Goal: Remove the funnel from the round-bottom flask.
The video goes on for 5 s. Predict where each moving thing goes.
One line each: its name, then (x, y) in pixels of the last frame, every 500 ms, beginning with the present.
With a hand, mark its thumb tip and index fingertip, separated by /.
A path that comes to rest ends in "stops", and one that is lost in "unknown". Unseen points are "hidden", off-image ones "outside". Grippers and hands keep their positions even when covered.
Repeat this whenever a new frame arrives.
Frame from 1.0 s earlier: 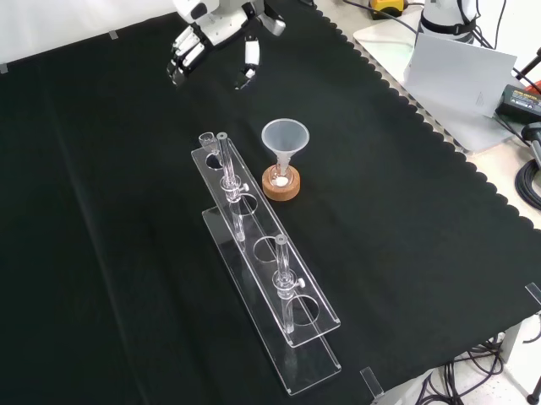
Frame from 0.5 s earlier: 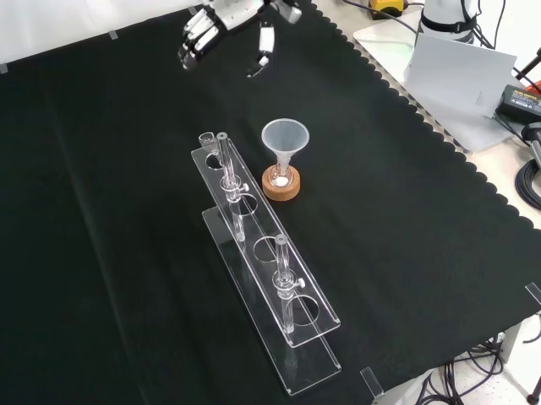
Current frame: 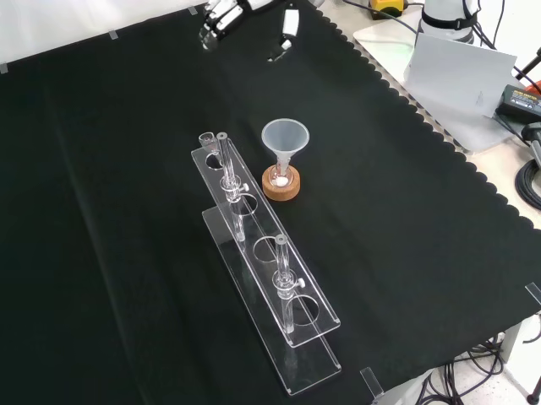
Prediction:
white five-fingered robot hand: (270, 60)/(209, 47) (282, 61)/(220, 50) (284, 62)/(222, 52) (286, 65)/(223, 56) (292, 67)/(228, 59) (308, 75)/(243, 71) (319, 94)/(253, 95) (328, 116)/(261, 122) (336, 133)/(268, 141) (337, 133)/(266, 139) (333, 141)/(263, 148)

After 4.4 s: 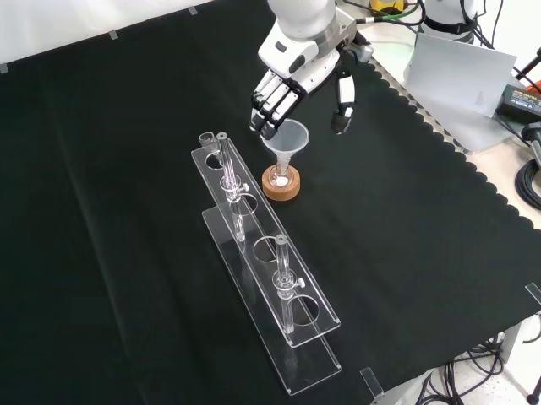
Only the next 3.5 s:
translucent plastic funnel: (285, 142) (286, 143) (286, 144) (288, 143) (292, 141) (294, 135) (293, 123) (292, 113)
white five-fingered robot hand: (338, 132)/(266, 137) (334, 139)/(263, 146) (330, 147)/(260, 156) (326, 151)/(260, 159) (324, 148)/(265, 153) (322, 142)/(267, 144) (322, 131)/(266, 131) (322, 122)/(265, 121)

